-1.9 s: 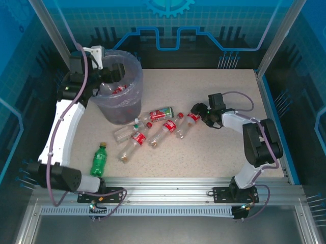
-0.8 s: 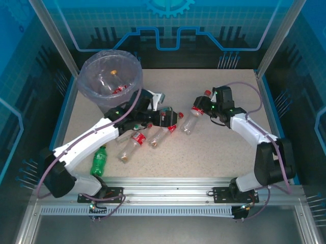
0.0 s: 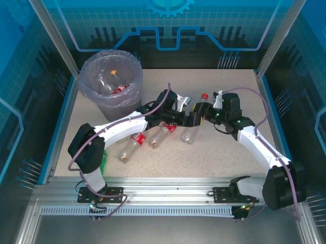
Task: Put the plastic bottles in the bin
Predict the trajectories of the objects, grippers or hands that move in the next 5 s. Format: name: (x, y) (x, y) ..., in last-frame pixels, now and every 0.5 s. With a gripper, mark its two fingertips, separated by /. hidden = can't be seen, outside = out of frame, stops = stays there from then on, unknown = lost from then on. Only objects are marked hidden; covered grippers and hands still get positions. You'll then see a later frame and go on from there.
clear cola bottle with red cap: (195, 119) (195, 118) (192, 108) (174, 92) (135, 66) (114, 61) (119, 73) (117, 80) (115, 84) hidden hidden
robot's left gripper: (190, 122)/(201, 122) (192, 123)/(199, 123) (192, 122)/(199, 122) (171, 79)/(178, 79) (109, 46)/(118, 44) (113, 69)/(120, 67) (112, 78)/(125, 76) (112, 67)/(124, 65) (115, 81)/(122, 80) (124, 82)/(130, 81) (125, 81)/(136, 79)
robot's right gripper: (194, 108)/(201, 112) (193, 107)/(200, 111) (203, 99)/(213, 106) (221, 103)/(230, 111) (221, 106)/(231, 114) (222, 108)/(232, 116) (222, 108)/(232, 117) (222, 109)/(232, 117) (222, 109)/(232, 117) (204, 114)/(215, 120) (175, 124)/(186, 130)

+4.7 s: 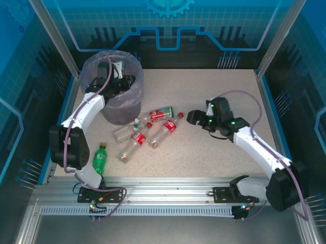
clear cola bottle with red cap: (165, 131) (165, 131) (165, 130) (175, 124) (183, 122) (186, 123) (187, 121) (175, 93) (141, 63) (125, 72) (124, 79)
robot's left gripper: (129, 82)/(135, 81) (120, 74)/(136, 74) (111, 74)/(131, 76) (138, 107)/(155, 110) (170, 121)/(185, 126) (180, 124)/(191, 128) (182, 124)/(190, 127) (172, 97)/(181, 99) (109, 49)/(118, 47) (113, 78)/(124, 76) (109, 62)/(122, 61)
robot's right gripper: (189, 118)/(201, 123) (170, 124)/(181, 130) (166, 122)/(176, 127) (175, 118)/(183, 122) (191, 114)/(198, 118) (189, 115)/(195, 119) (189, 113)/(198, 118) (211, 102)/(223, 109) (208, 110)/(219, 117) stops

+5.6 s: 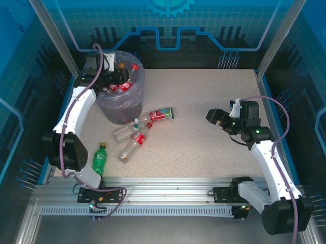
clear cola bottle with red cap: (134, 143) (134, 143) (134, 143) (136, 142) (142, 138) (148, 134) (154, 110) (138, 64) (104, 55) (110, 66) (115, 76)
robot's left gripper: (118, 75)/(127, 75) (108, 74)/(126, 73) (101, 99)/(122, 102) (125, 139)/(142, 143) (132, 141)/(146, 143) (140, 144)/(149, 146) (156, 114)/(165, 116) (132, 62)/(142, 62) (101, 64)/(111, 62) (104, 73)/(120, 72) (112, 69)/(121, 68)

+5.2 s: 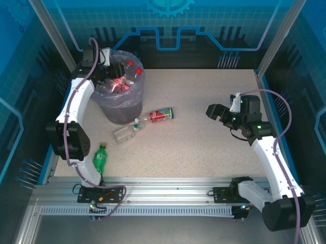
bottle with red and green label: (155, 116) (155, 116) (156, 116) (156, 117) (157, 117) (160, 117) (170, 113) (172, 115) (172, 124) (166, 117) (136, 86)
robot's left gripper: (114, 72)/(123, 70) (103, 60)/(119, 60) (149, 80)/(164, 89) (161, 107)/(174, 117) (162, 110)/(173, 118) (168, 108)/(176, 114) (180, 99)/(188, 105) (180, 104)/(187, 110) (172, 114)/(184, 123) (174, 114)/(182, 119) (164, 58)/(173, 62)
robot's right gripper: (208, 110)/(220, 117) (207, 111)/(220, 117) (208, 110)/(221, 117) (213, 113)/(226, 120) (213, 115)/(226, 122) (213, 115)/(226, 122) (215, 115)/(227, 122) (215, 115)/(227, 122) stops

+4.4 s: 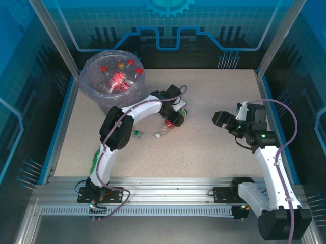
clear cola bottle with red cap: (114, 84) (114, 84) (114, 84) (119, 84) (127, 84) (135, 84) (148, 84) stops
clear cola bottle with red cap: (125, 87) (125, 87) (125, 87) (129, 87) (137, 87) (145, 87) (156, 89) stops
clear cola bottle with red cap: (118, 79) (118, 79) (118, 79) (123, 79) (132, 79) (142, 78) (154, 80) stops
bottle with red and green label: (172, 123) (142, 93) (112, 62) (107, 54) (118, 61) (129, 69) (143, 70) stops
clear bottle with green neck band: (129, 131) (129, 131) (129, 131) (129, 131) (129, 131) (129, 131) (129, 131) (129, 131) (129, 130) (128, 130) (123, 123)
gray bin with plastic liner: (113, 86) (113, 86) (113, 86) (119, 86) (128, 86) (137, 85) (149, 85) stops
clear bottle with yellow cap: (125, 82) (125, 82) (125, 82) (130, 82) (137, 81) (144, 81) (157, 81) stops
robot's left gripper: (171, 118)/(179, 124) (178, 73)/(187, 79) (101, 43)/(112, 42) (101, 63)/(111, 63) (106, 70)/(116, 71) (126, 68)/(136, 68) (136, 64)/(153, 67) (99, 76)/(119, 72) (113, 131)/(124, 118) (123, 135)/(130, 124) (118, 127)/(123, 118)

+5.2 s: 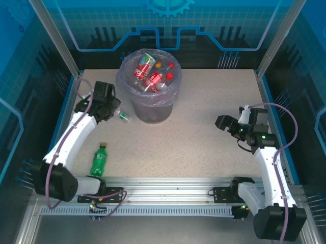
clear bottle with green neck band: (116, 110) (111, 48) (135, 61) (138, 65) (141, 69) (144, 74) stops
green soda bottle: (99, 160) (99, 160) (99, 160) (99, 160) (99, 160) (99, 160) (99, 160) (99, 160) (100, 160) (109, 158) (111, 157)
robot's left gripper: (107, 112)/(114, 103) (99, 46)/(111, 43) (130, 55)/(140, 57) (145, 73)/(153, 76) (144, 75)/(152, 78) (141, 64)/(158, 70) (88, 88)/(109, 85) (89, 138)/(108, 133) (95, 154)/(113, 150) (102, 153)/(114, 151) (105, 148)/(113, 147)
robot's right gripper: (217, 121)/(230, 128) (217, 121)/(229, 128) (217, 119)/(229, 127) (217, 119)/(229, 127) (217, 119)/(229, 126) (216, 118)/(227, 125) (214, 117)/(226, 124) (211, 115)/(221, 122) (209, 106)/(218, 113) stops

